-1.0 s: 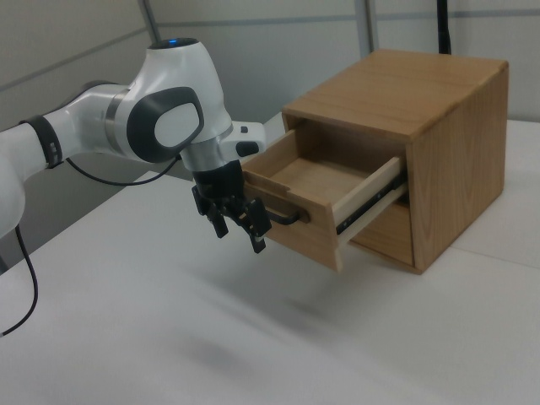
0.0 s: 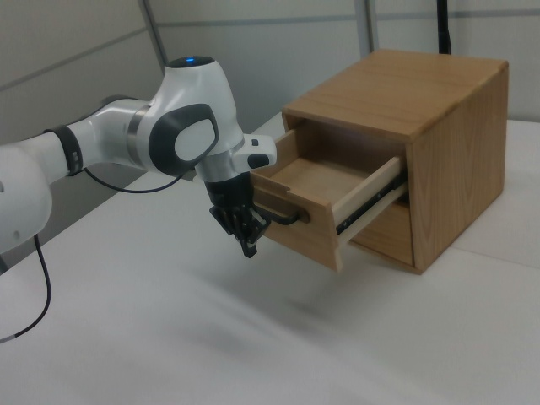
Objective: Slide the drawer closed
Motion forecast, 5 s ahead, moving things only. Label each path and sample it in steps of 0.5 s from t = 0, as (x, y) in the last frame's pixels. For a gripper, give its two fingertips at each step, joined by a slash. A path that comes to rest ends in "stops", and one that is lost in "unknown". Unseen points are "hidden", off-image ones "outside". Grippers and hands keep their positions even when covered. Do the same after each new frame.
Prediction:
wooden drawer with black handle: (319, 194) (327, 189) (338, 181) (351, 172) (357, 163) (361, 157) stops
gripper: (254, 255)/(252, 254) (271, 240)/(270, 240) (293, 205)/(292, 205) (316, 182)/(315, 182) (333, 170)/(333, 170) (343, 164)/(343, 164) (346, 185)/(345, 185) (320, 230)/(320, 230) (270, 226)/(269, 226) (237, 233)/(226, 229) (230, 243)/(200, 231)

